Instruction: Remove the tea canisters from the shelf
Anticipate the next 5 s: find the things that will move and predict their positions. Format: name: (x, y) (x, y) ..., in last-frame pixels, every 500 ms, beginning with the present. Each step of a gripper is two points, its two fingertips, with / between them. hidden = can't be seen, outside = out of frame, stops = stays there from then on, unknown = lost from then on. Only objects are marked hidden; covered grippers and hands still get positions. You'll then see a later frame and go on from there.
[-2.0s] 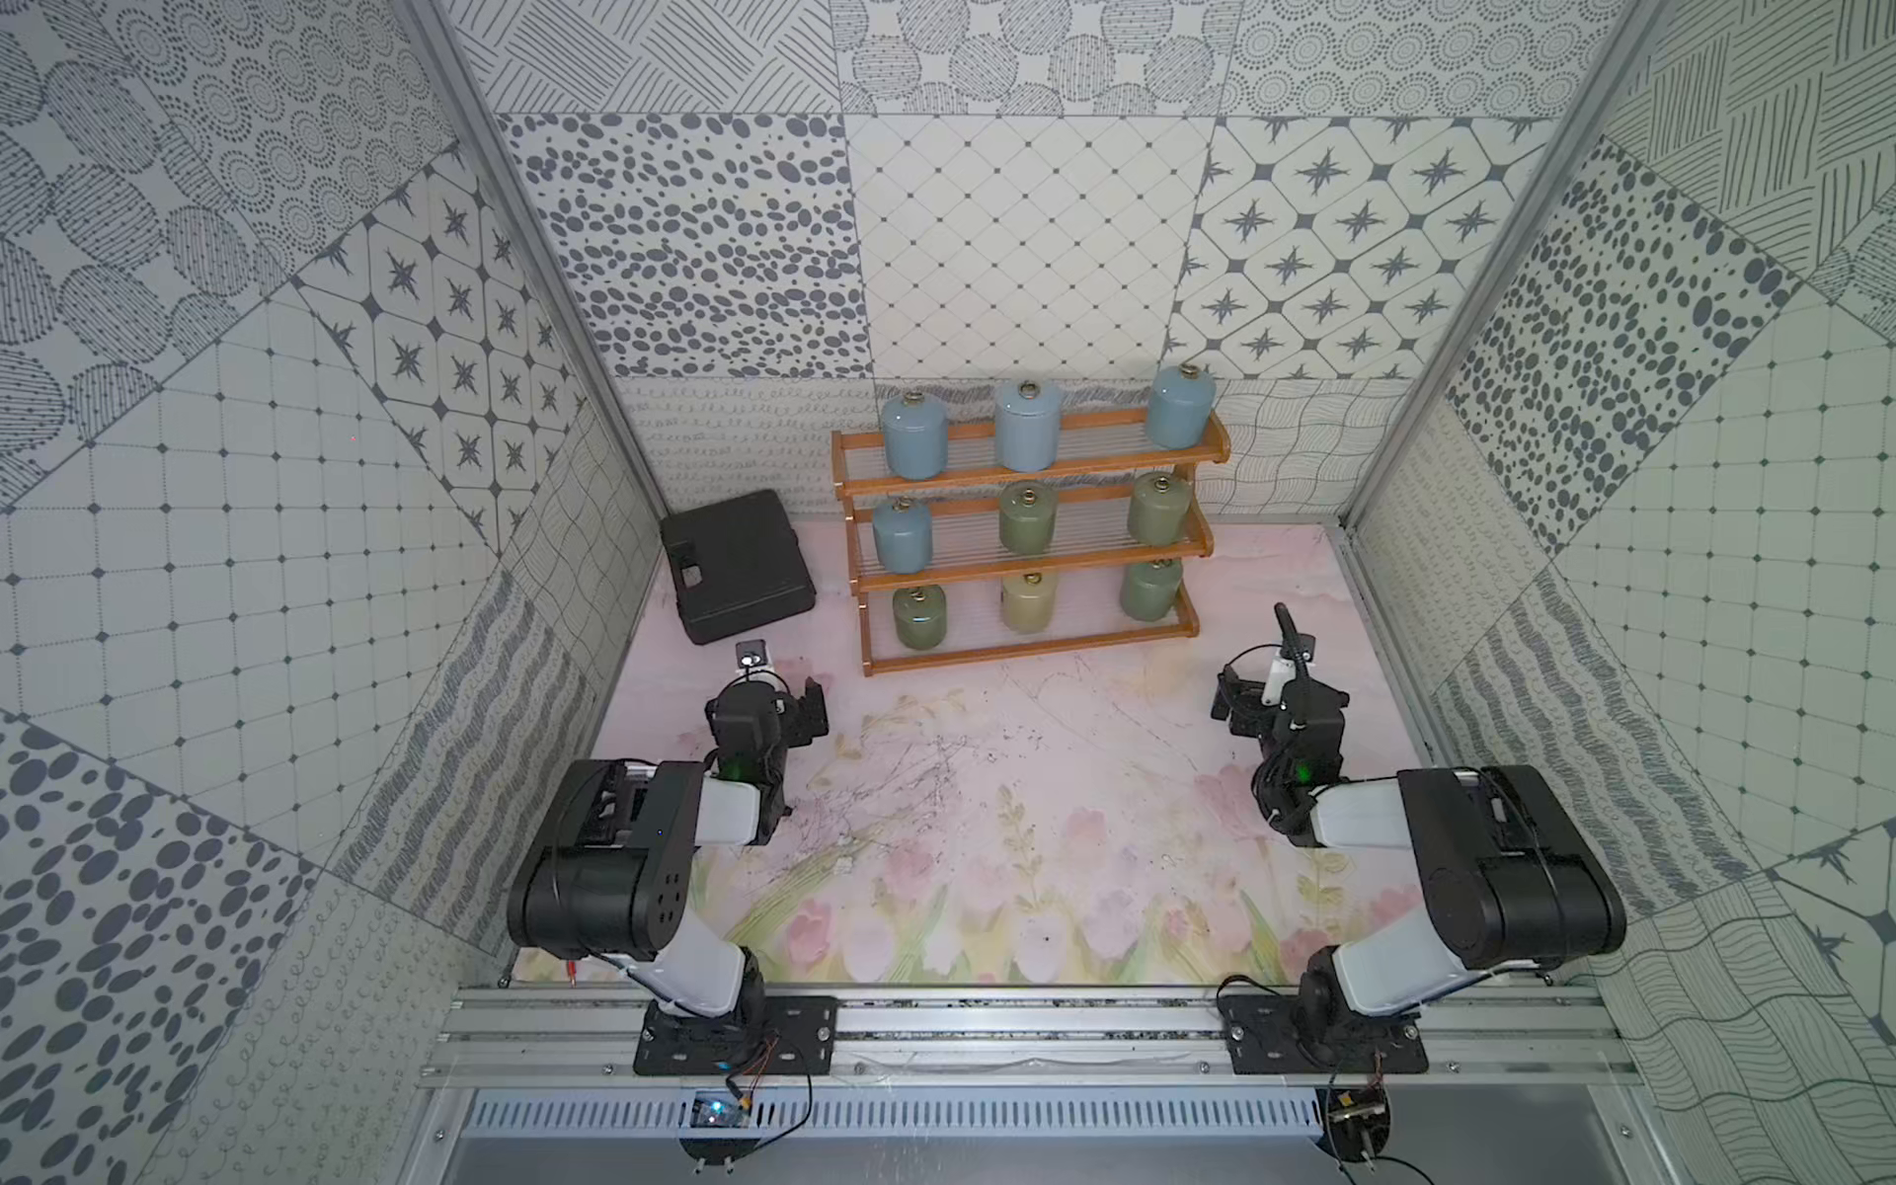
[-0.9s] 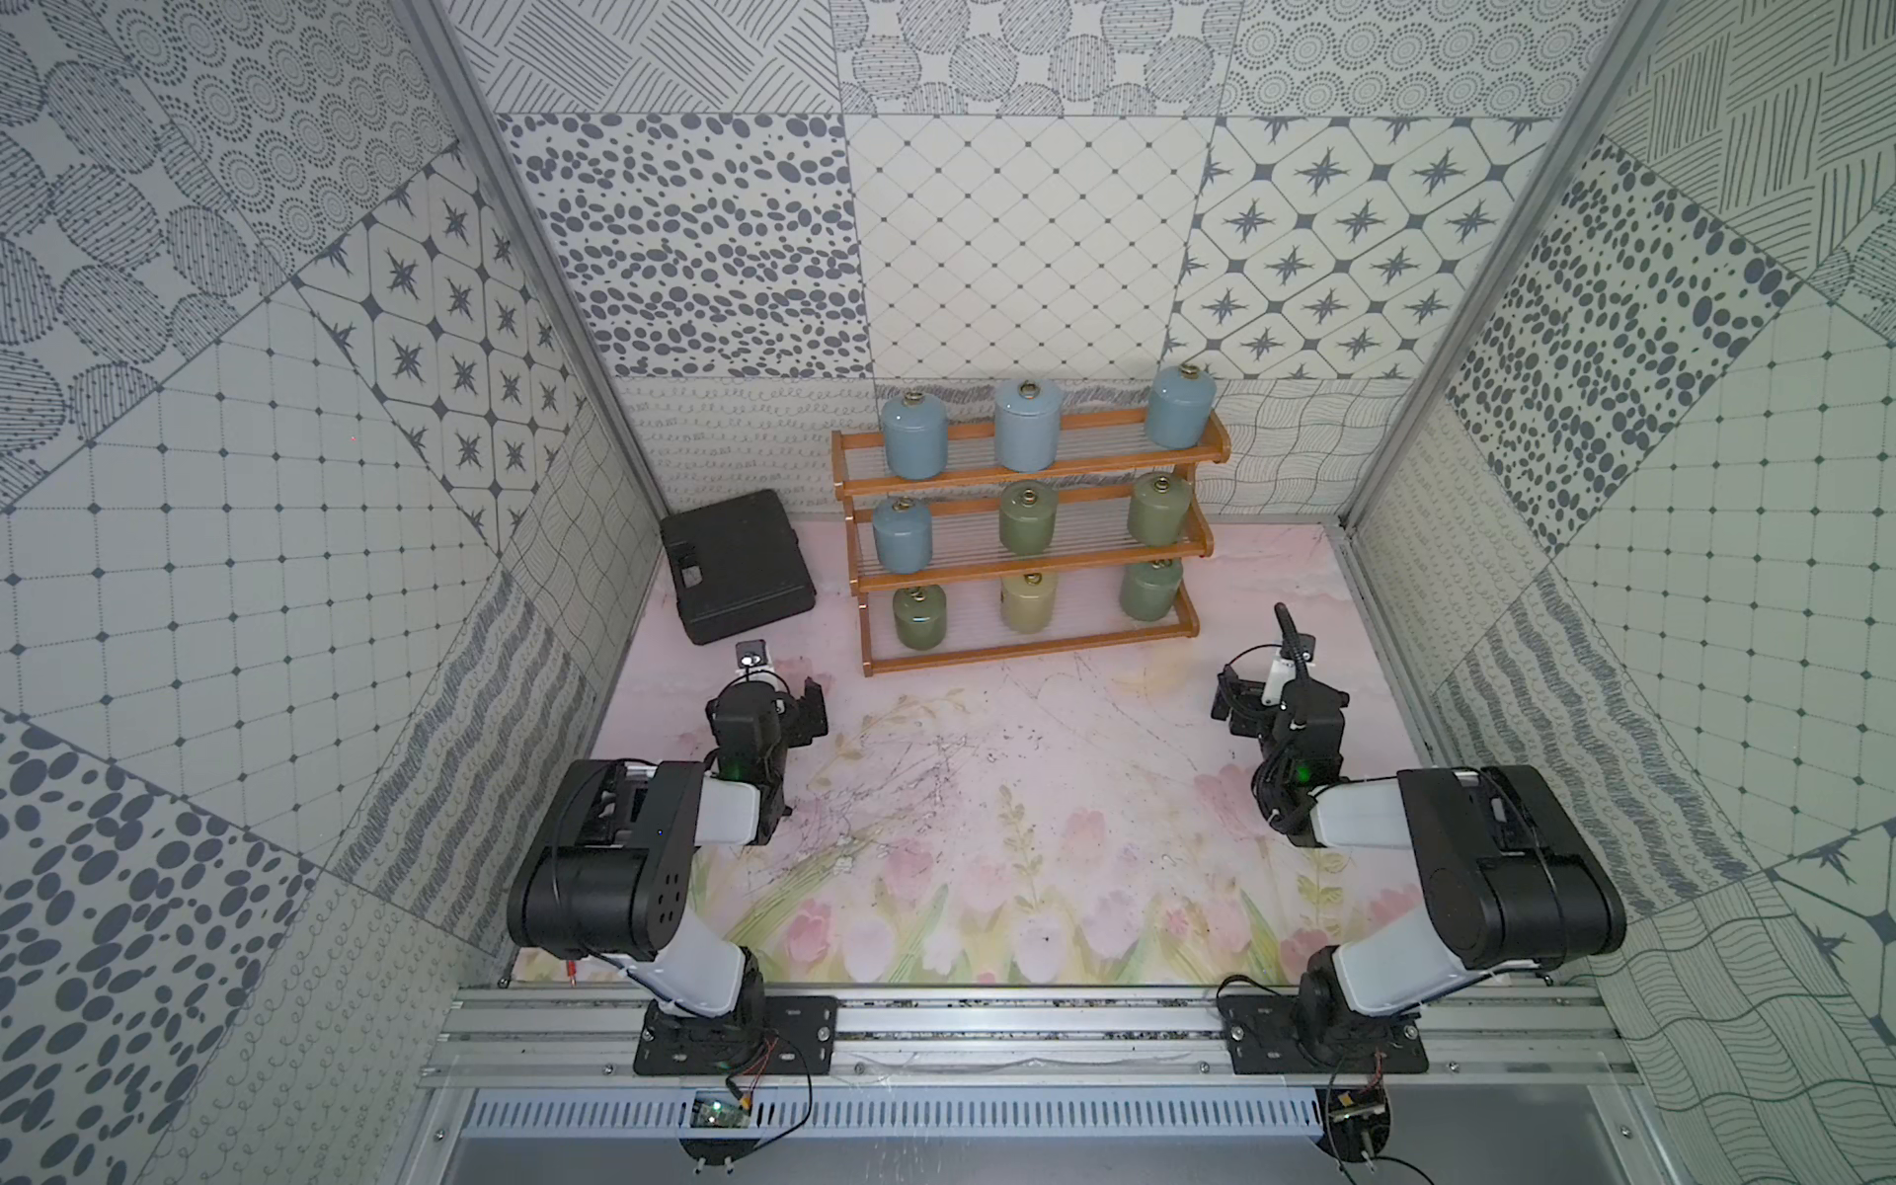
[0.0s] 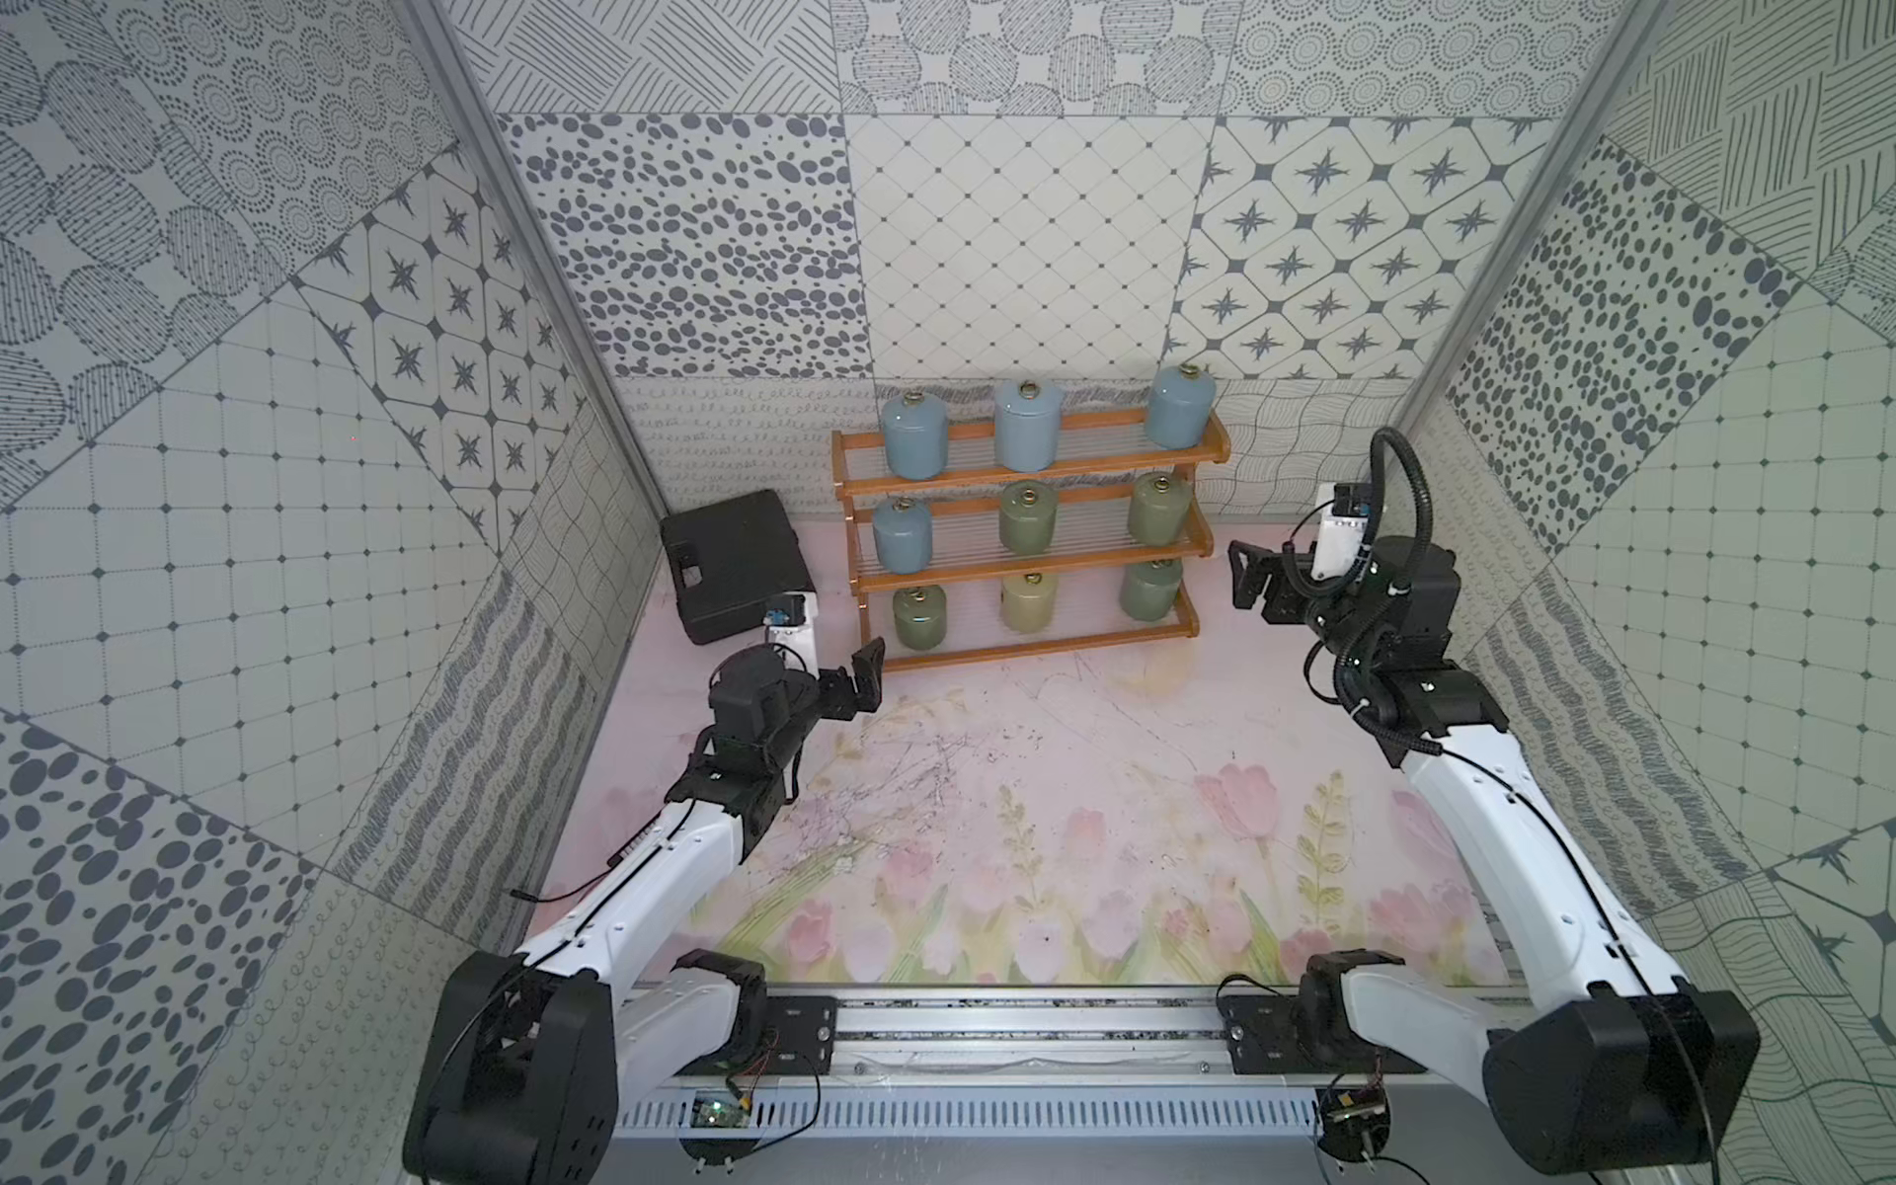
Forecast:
robot's left gripper: (810, 639)/(880, 644) (870, 659)/(934, 672) (895, 661)/(958, 679) (910, 666)/(972, 686) (909, 677)/(971, 695) (914, 679)/(975, 696) (919, 686)/(979, 702) stops
robot's right gripper: (1228, 546)/(1305, 547) (1170, 478)/(1243, 473) (1164, 436)/(1239, 427) (1145, 378)/(1219, 369) (1143, 383)/(1216, 376) (1139, 397)/(1210, 391) (1140, 398)/(1210, 392) (1144, 399)/(1200, 394) stops

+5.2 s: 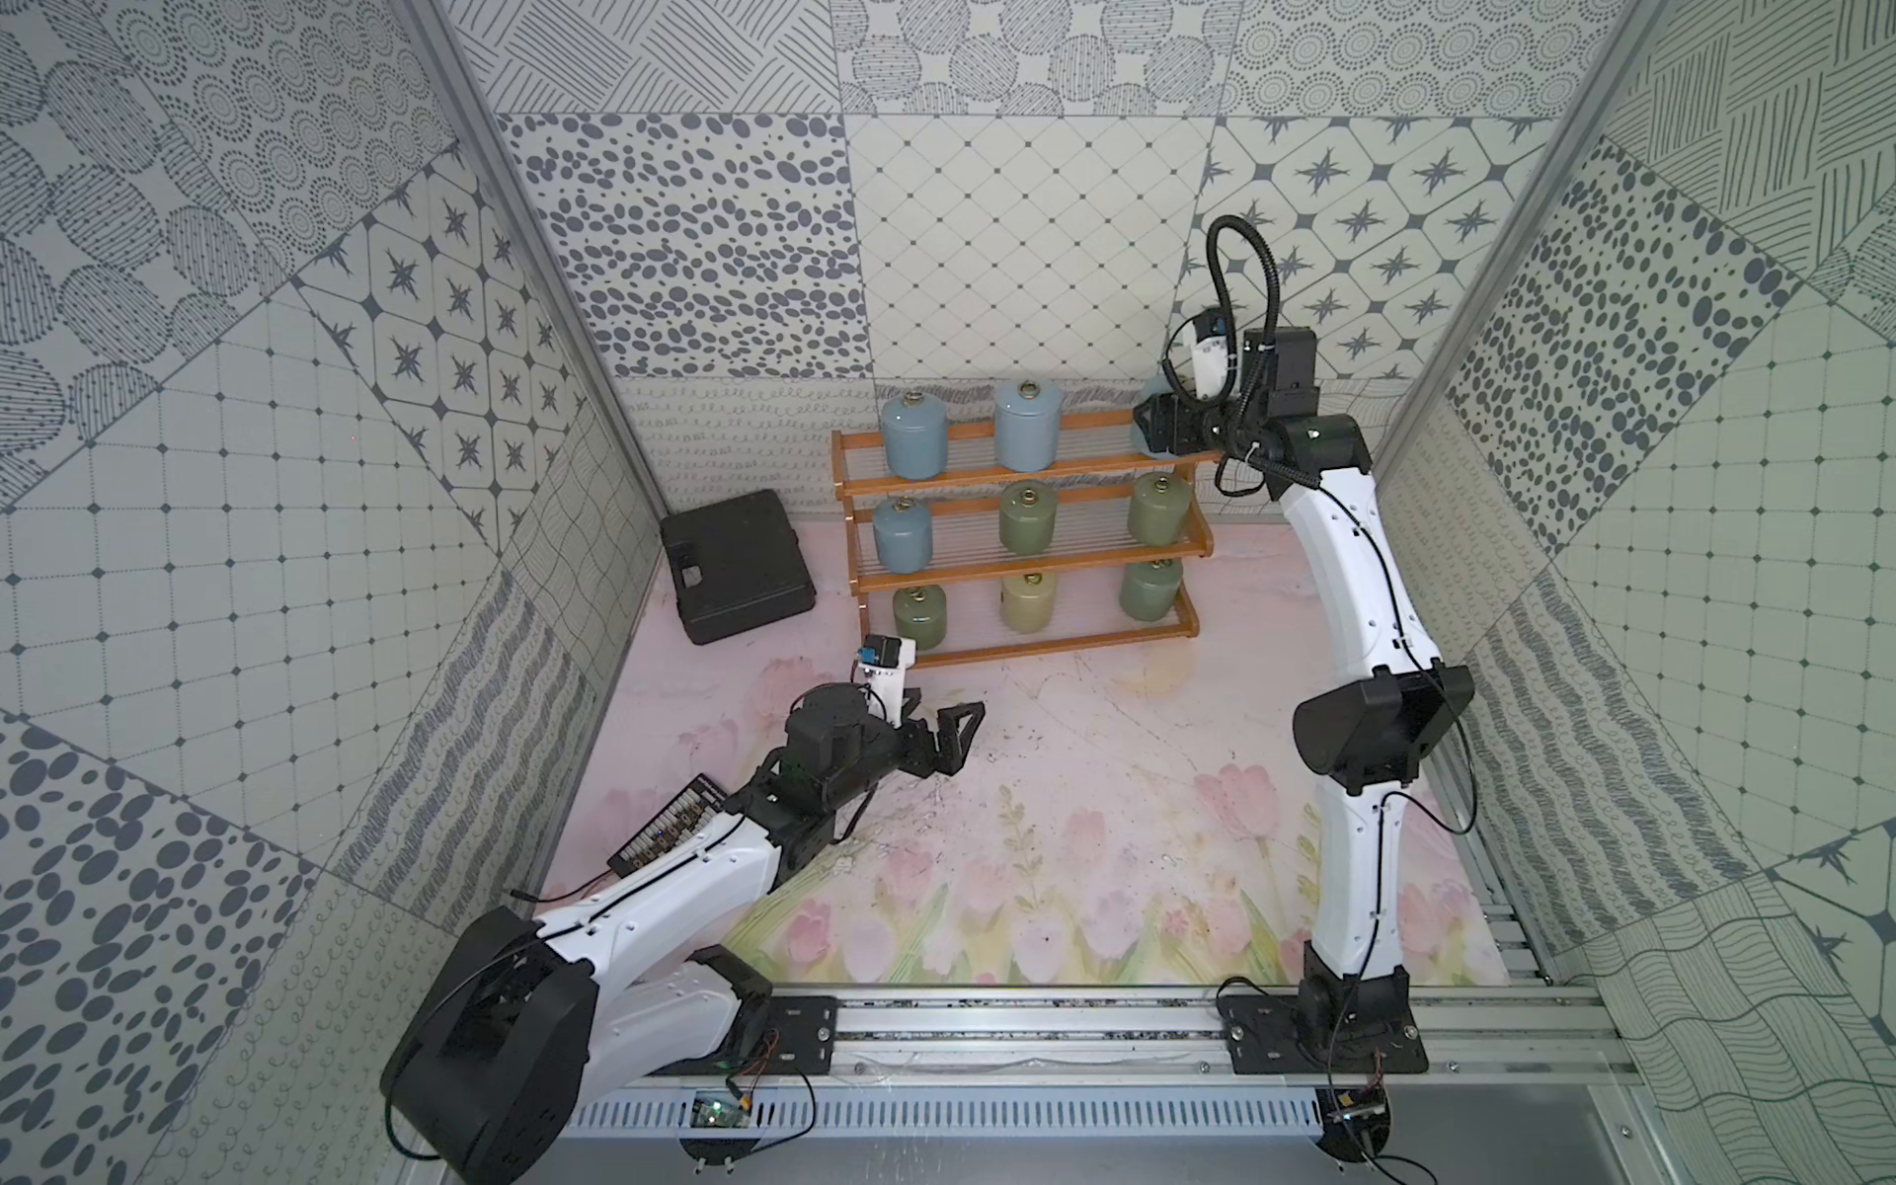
blue tea canister: (1173, 403) (1173, 403) (1170, 405) (1165, 406) (1155, 420) (1141, 514) (1096, 637) (1036, 740) (994, 817) (982, 854) (985, 856)
robot's right gripper: (1134, 411)/(1189, 403) (1134, 412)/(1189, 403) (1127, 411)/(1188, 402) (1126, 410)/(1181, 403) (1113, 419)/(1166, 408) (1112, 500)/(1165, 487) (1046, 658)/(1094, 634) (1006, 751)/(1050, 718) (959, 853)/(997, 803) (952, 879)/(991, 826) (949, 876)/(997, 817)

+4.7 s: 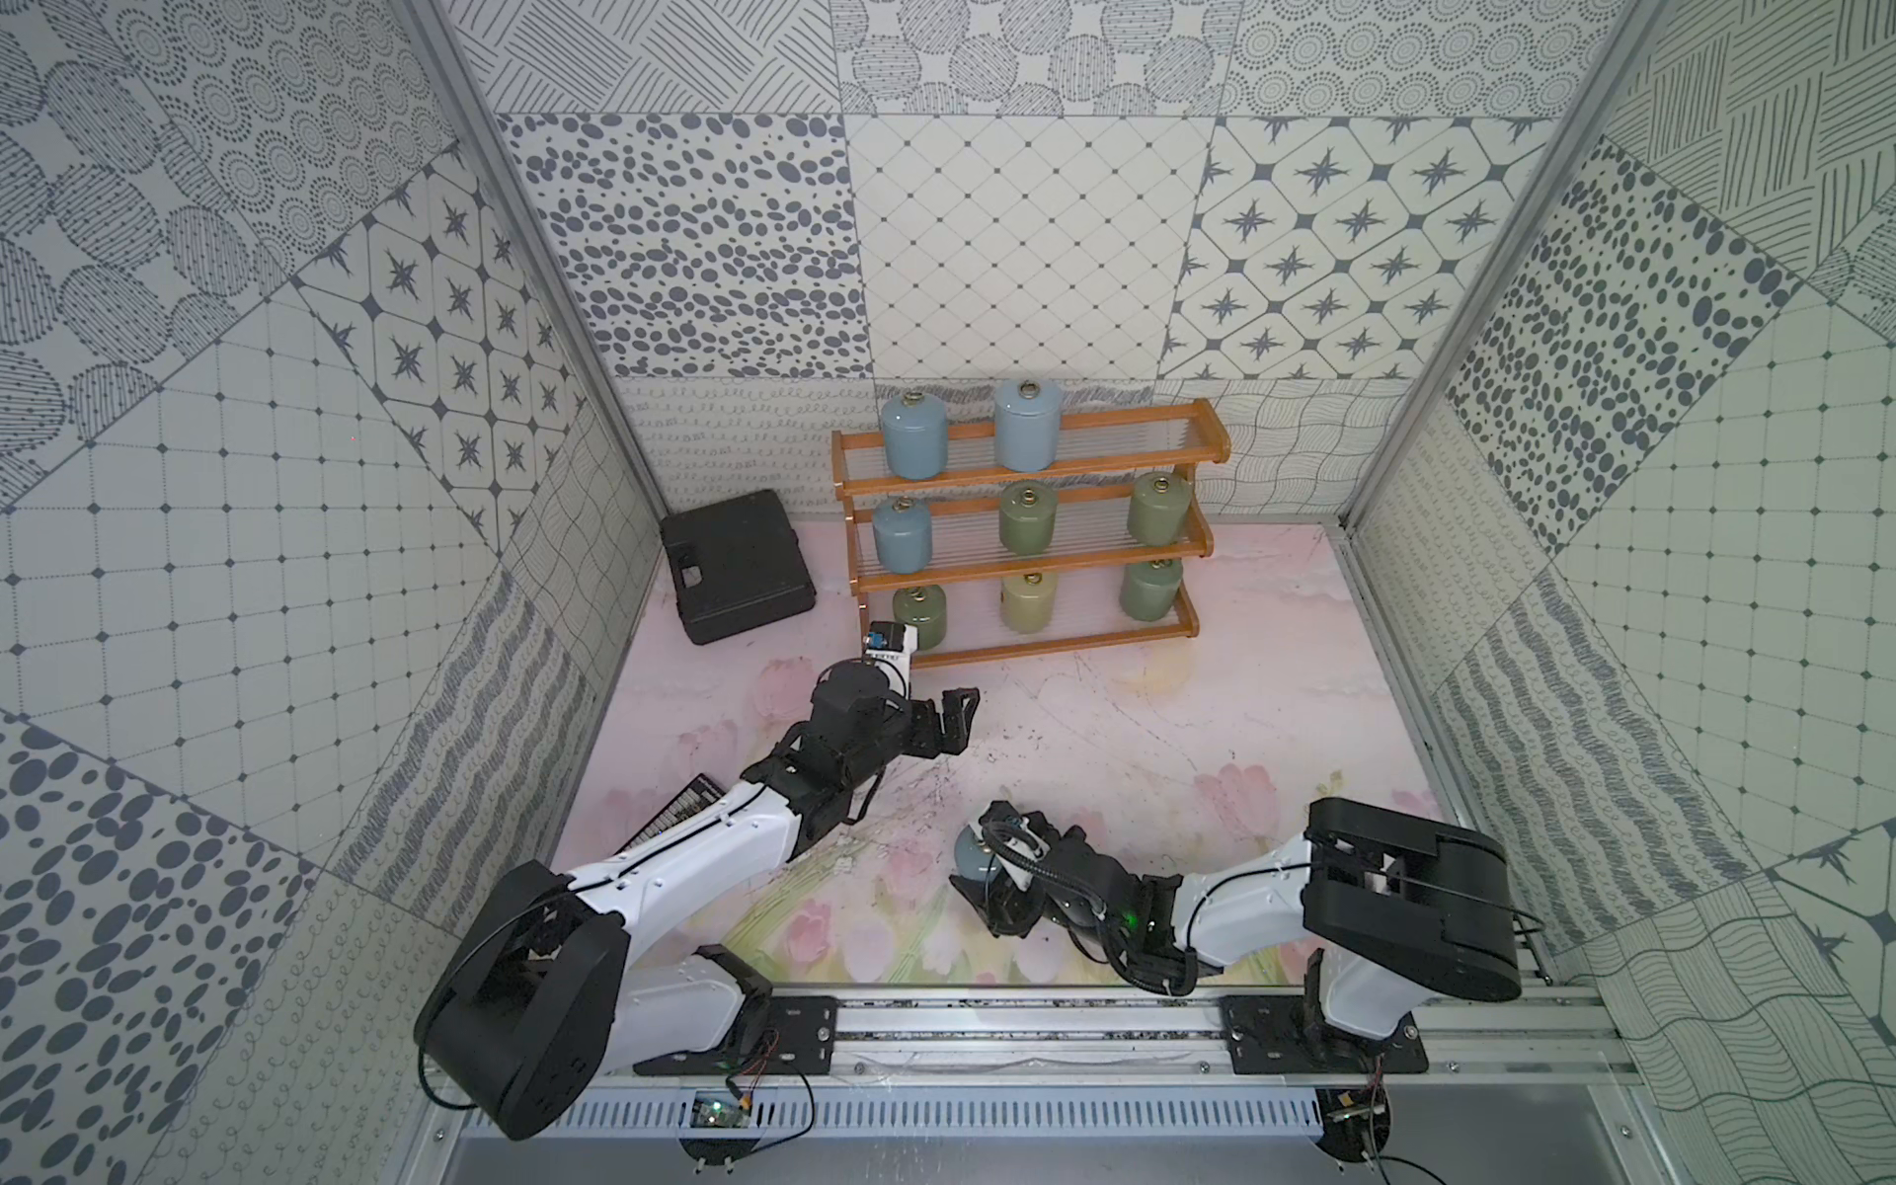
blue tea canister: (915, 433) (915, 433) (915, 433) (915, 433) (915, 433) (915, 433) (915, 433) (917, 433) (927, 435) (937, 451) (928, 514)
robot's left gripper: (912, 688)/(977, 695) (913, 687)/(978, 695) (905, 666)/(972, 677) (861, 557)/(935, 571) (834, 433)/(904, 447) (866, 420)/(925, 435) (883, 423)/(937, 436) (903, 416)/(954, 429) (918, 417)/(963, 431) (934, 429)/(979, 446) (917, 486)/(964, 504)
robot's right gripper: (952, 879)/(992, 825) (953, 878)/(1003, 816) (956, 860)/(1008, 796) (949, 798)/(998, 741) (951, 781)/(998, 730) (949, 779)/(997, 729) (949, 780)/(996, 731) (948, 782)/(994, 735) (948, 782)/(994, 735) (948, 782)/(994, 735) (969, 770)/(1021, 726)

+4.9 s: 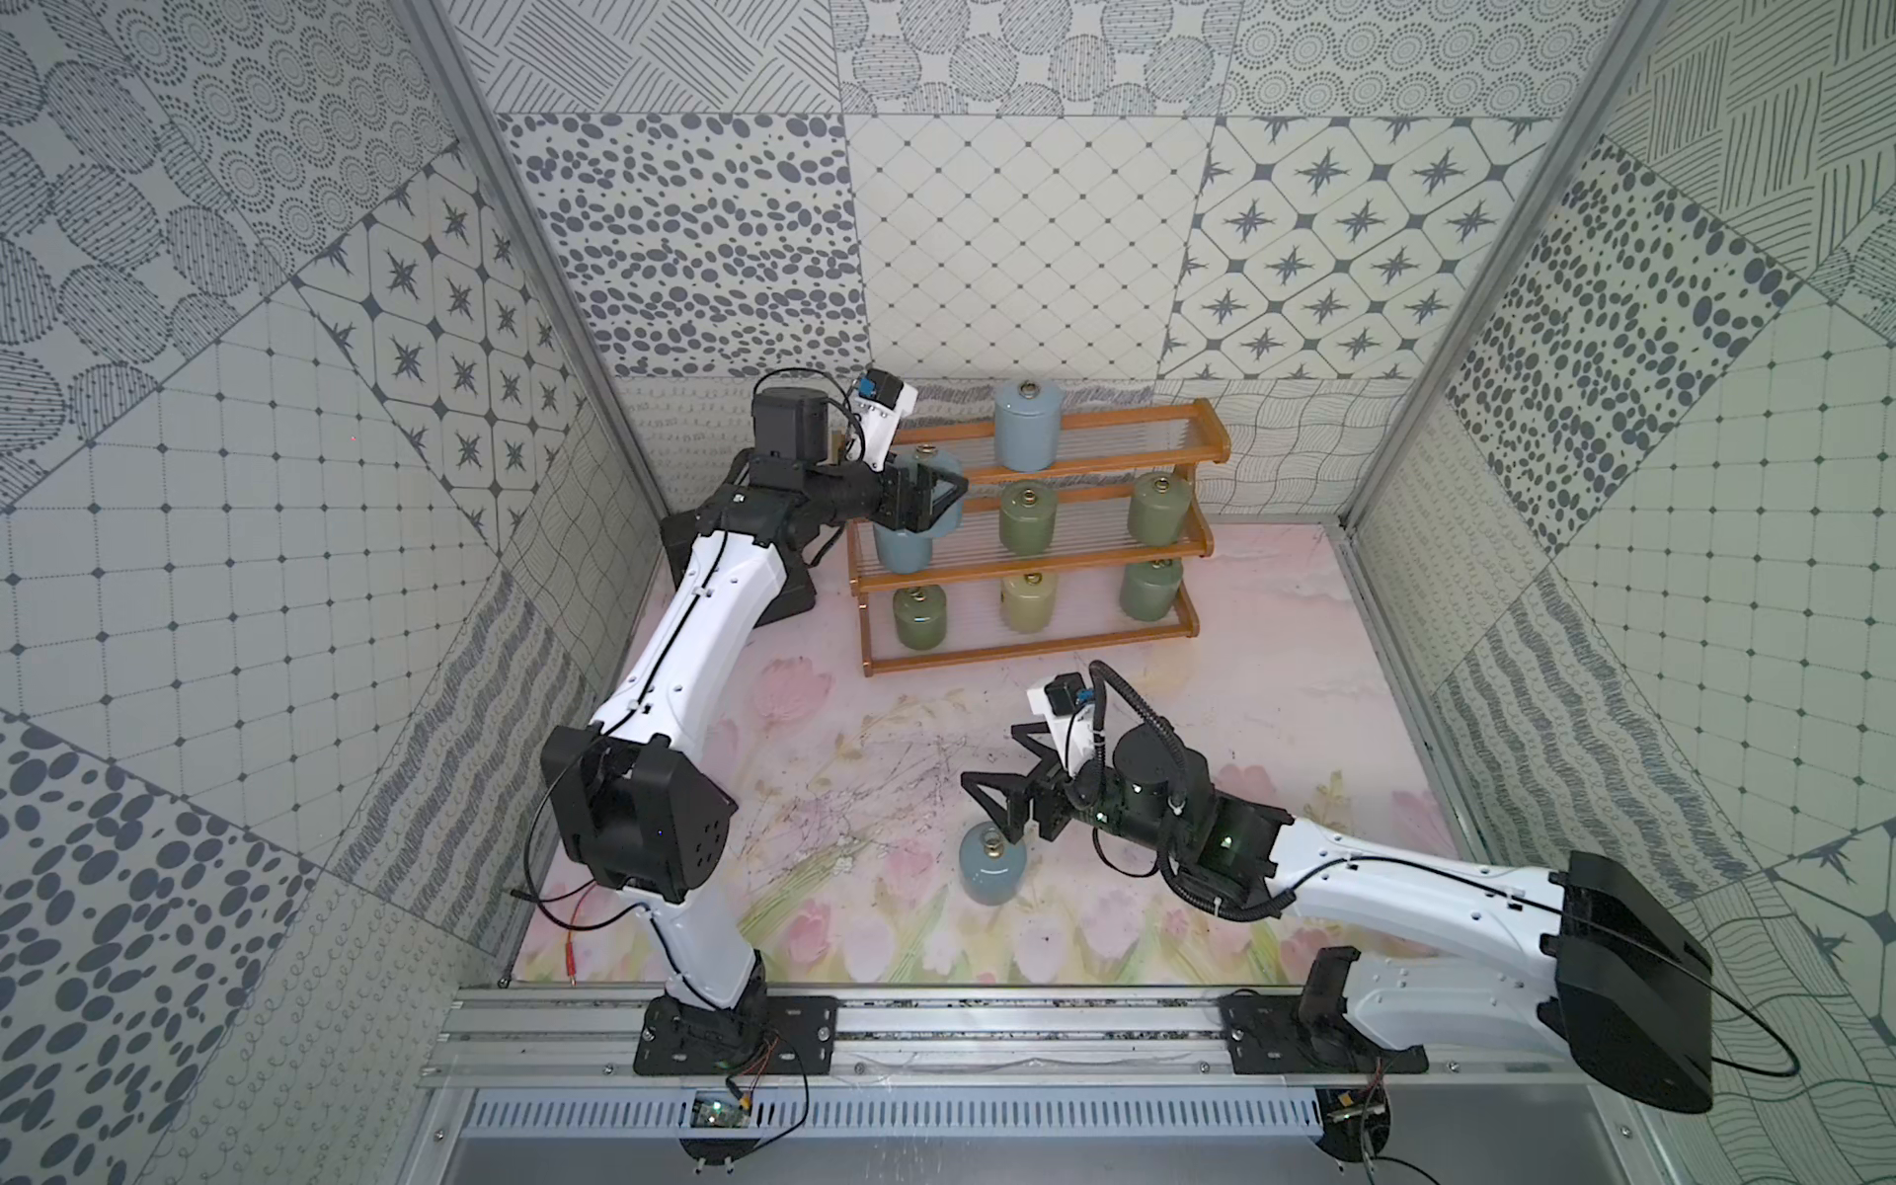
blue tea canister: (930, 492) (918, 601) (904, 703) (898, 783) (901, 821) (906, 833) (909, 838) (912, 843) (913, 848) stops
robot's left gripper: (920, 468)/(967, 486) (904, 578)/(954, 599) (879, 687)/(934, 706) (875, 763)/(931, 782) (873, 803)/(930, 820) (886, 807)/(944, 826) (889, 816)/(948, 834) (887, 820)/(946, 837) (886, 826)/(946, 843) stops
robot's right gripper: (963, 777)/(1013, 732) (1008, 753)/(1066, 711) (1032, 740)/(1094, 700) (1033, 737)/(1096, 696) (1035, 738)/(1098, 696) (1037, 736)/(1100, 695) (1041, 743)/(1103, 702) (1049, 744)/(1112, 704) (1056, 747)/(1119, 706) stops

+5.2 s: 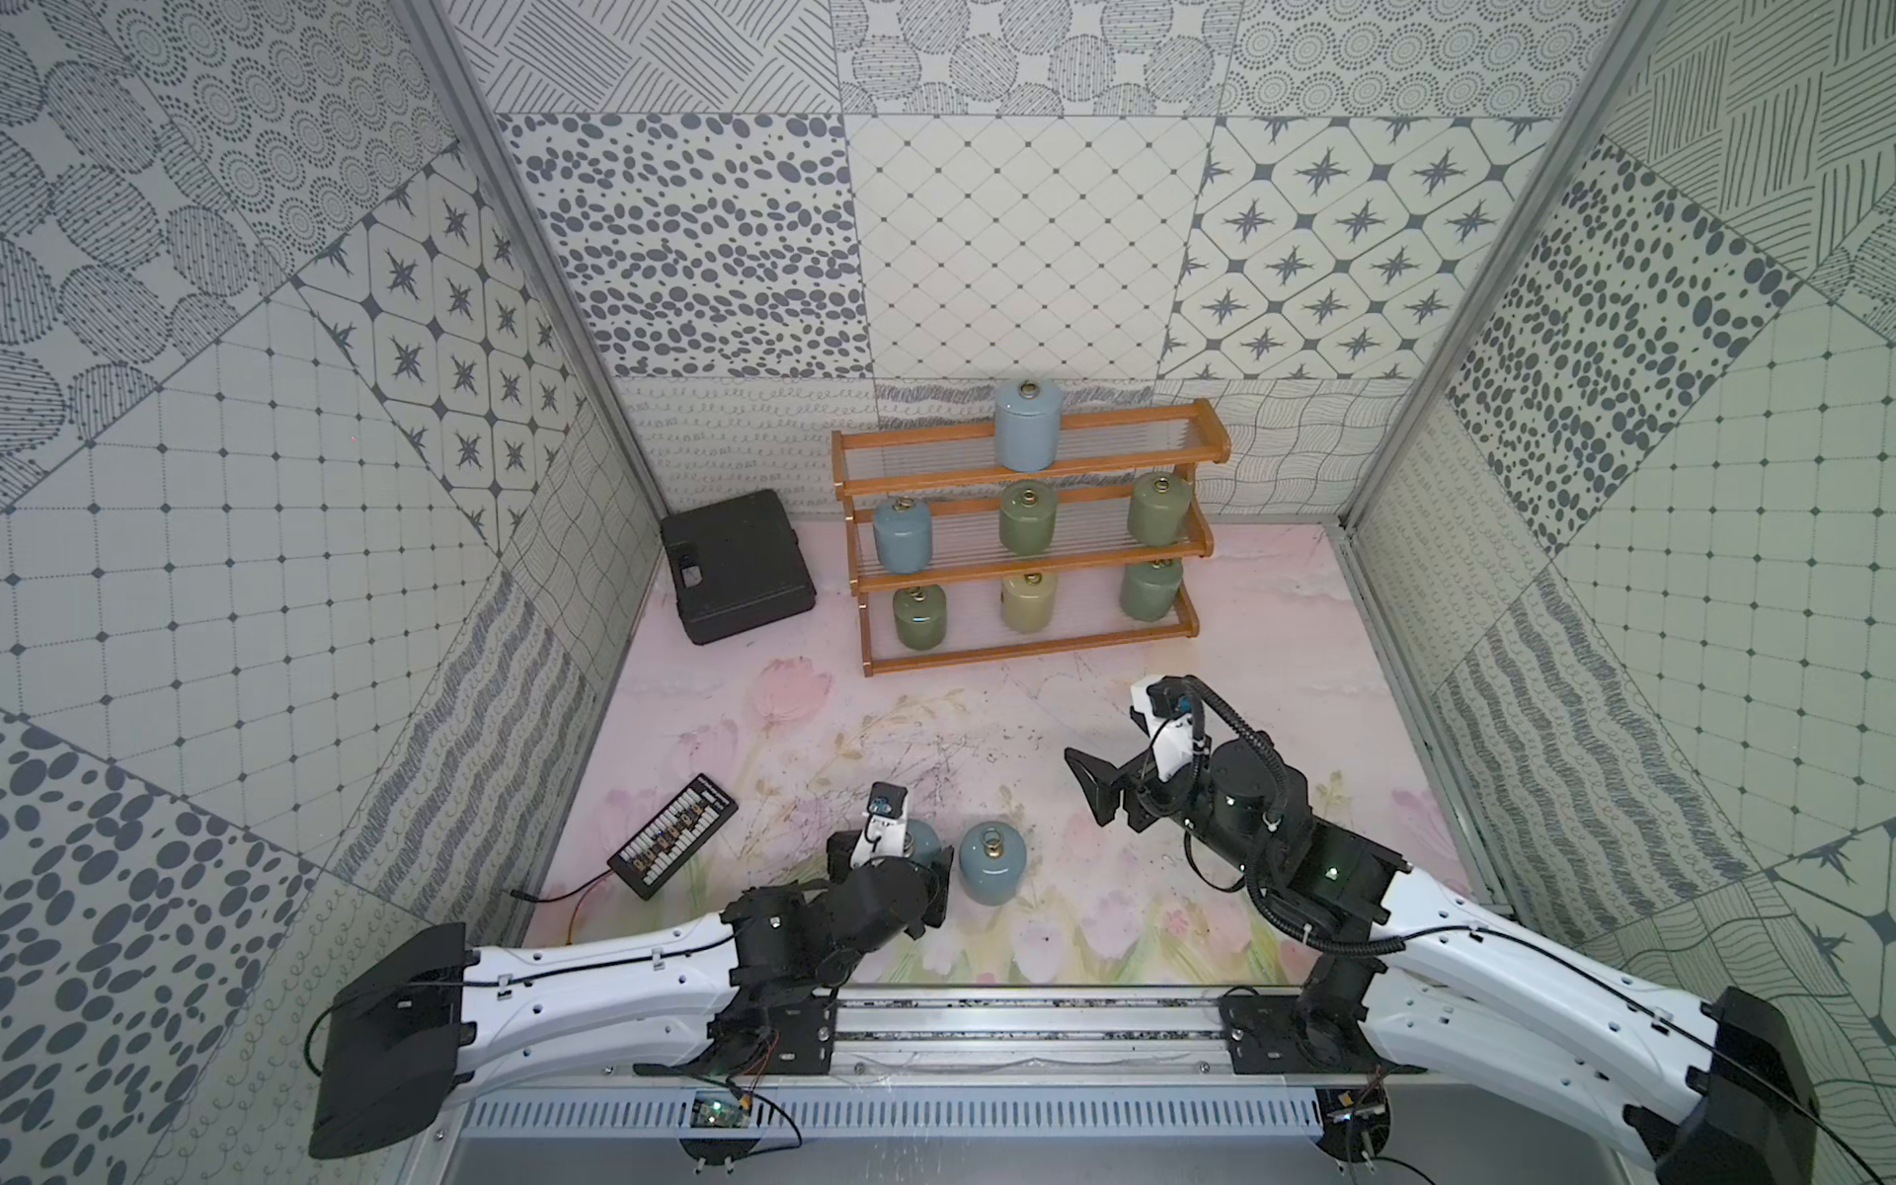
pale blue tea canister: (1025, 424) (1025, 424) (1025, 424) (1025, 424) (1025, 424) (1025, 424) (1023, 417) (1023, 412) (1029, 414) (1048, 445) (1079, 548)
robot's left gripper: (879, 831)/(949, 852) (888, 797)/(965, 821) (861, 727)/(939, 742) (898, 712)/(967, 731) (910, 715)/(975, 737) (914, 721)/(978, 744) stops
robot's right gripper: (1067, 752)/(1131, 713) (1066, 739)/(1131, 700) (1052, 592)/(1118, 563) (1021, 473)/(1088, 444) (1001, 425)/(1069, 400) (993, 406)/(1060, 382) (984, 411)/(1047, 388) (989, 413)/(1043, 394) (987, 417)/(1038, 395) (1000, 443)/(1050, 419) (1037, 550)/(1085, 522)

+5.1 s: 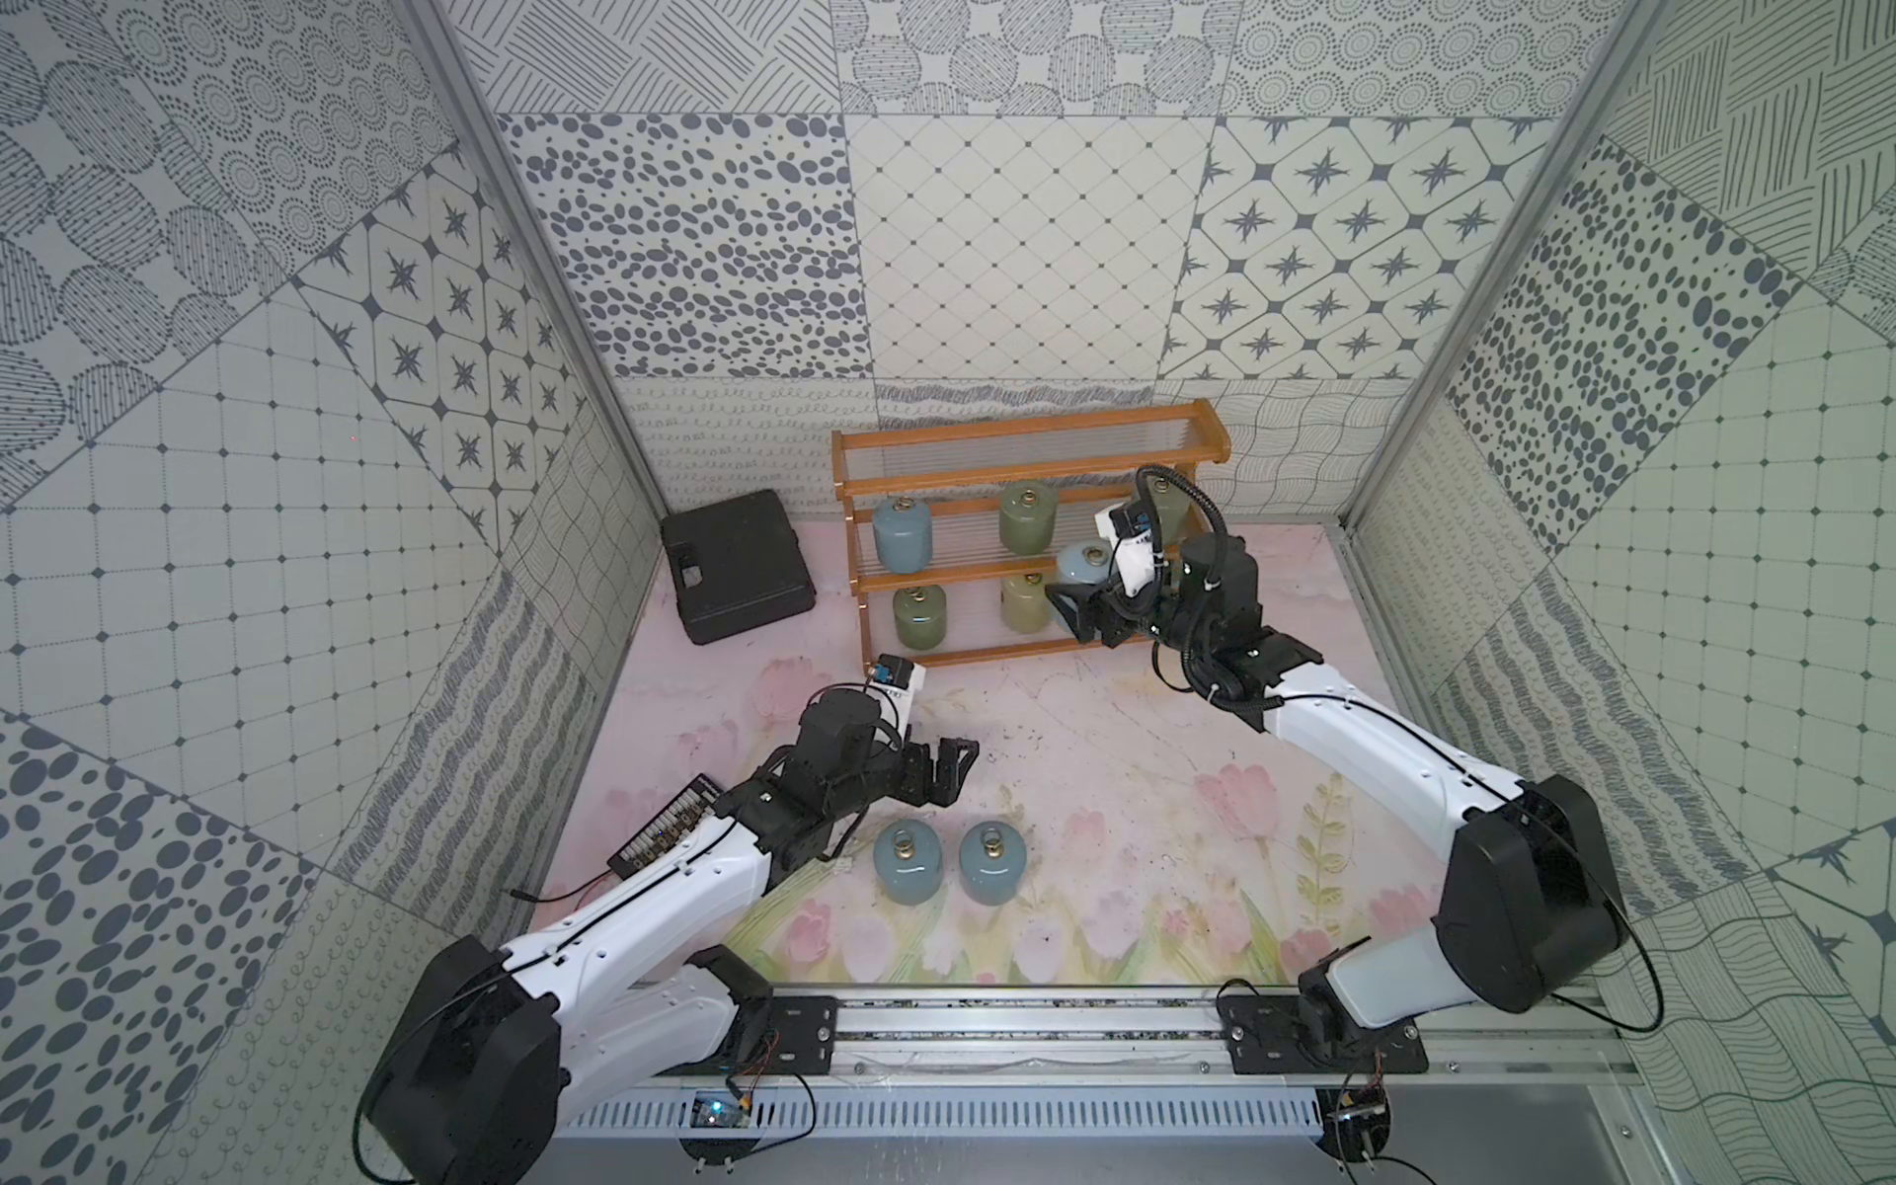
pale blue tea canister: (1087, 581) (1082, 700) (1077, 776) (1074, 808) (1071, 819) (1075, 825) (1077, 830) (1082, 833) stops
robot's left gripper: (912, 730)/(975, 748) (907, 730)/(971, 749) (900, 744)/(963, 762) (896, 758)/(959, 772) (895, 760)/(959, 772) (894, 765)/(957, 776) stops
robot's right gripper: (1045, 590)/(1091, 561) (1033, 718)/(1078, 680) (1037, 799)/(1082, 758) (1039, 830)/(1084, 787) (1035, 838)/(1079, 795) (1039, 841)/(1085, 799) (1039, 847)/(1089, 802) (1046, 851)/(1098, 805) (1048, 859)/(1099, 813) stops

